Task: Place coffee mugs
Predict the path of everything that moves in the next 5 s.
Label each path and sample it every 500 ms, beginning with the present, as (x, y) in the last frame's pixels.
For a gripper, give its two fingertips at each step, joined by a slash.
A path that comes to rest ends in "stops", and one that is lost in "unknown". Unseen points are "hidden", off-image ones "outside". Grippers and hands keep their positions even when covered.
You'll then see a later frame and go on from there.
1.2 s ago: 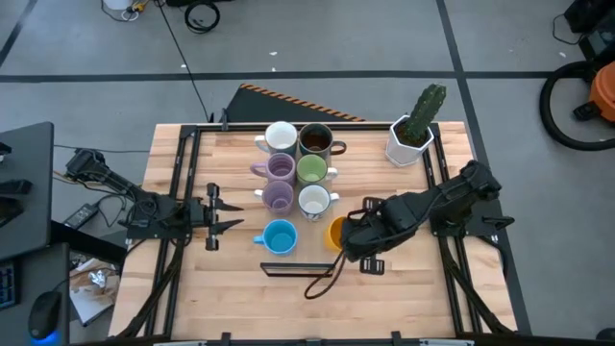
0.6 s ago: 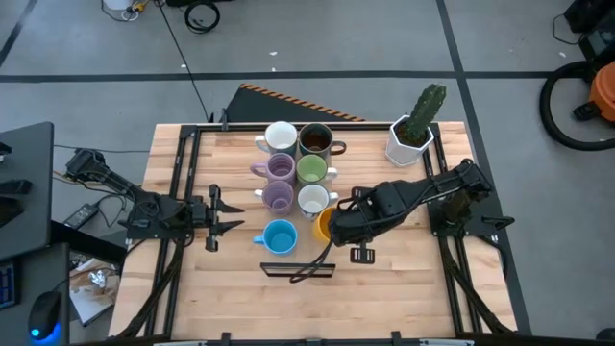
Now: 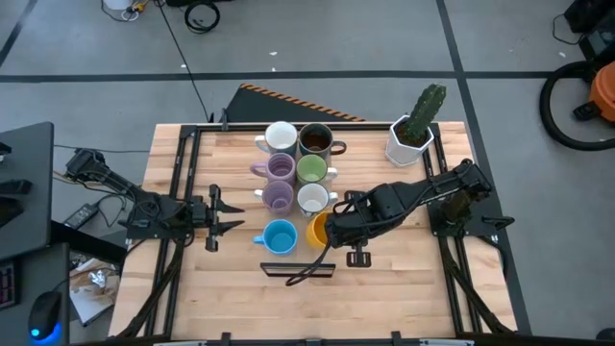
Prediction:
orange mug: (326, 231) (322, 235) (322, 238) (318, 238) stops
robot's left gripper: (244, 212)/(244, 221) (244, 212)/(244, 221) (244, 212)/(244, 221) (244, 212)/(244, 221) (244, 213)/(244, 222) (244, 213)/(244, 222) (242, 213)/(241, 222) (246, 195)/(245, 204) (240, 184)/(241, 192) (236, 189)/(236, 197) (238, 194)/(237, 201)
robot's right gripper: (346, 237)/(346, 233) (343, 244)/(342, 240) (345, 245)/(345, 241) (341, 249)/(341, 242) (344, 250)/(345, 238) (357, 237)/(358, 218) (360, 226)/(361, 211) (361, 210)/(361, 196) (363, 192)/(362, 180) (367, 185)/(367, 174) (370, 175)/(371, 165)

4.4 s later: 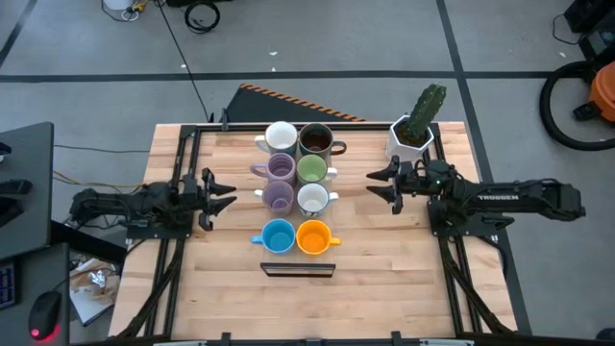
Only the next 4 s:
robot's right gripper: (366, 186)/(366, 175) (370, 180)/(370, 169) (371, 172)/(372, 163) stops

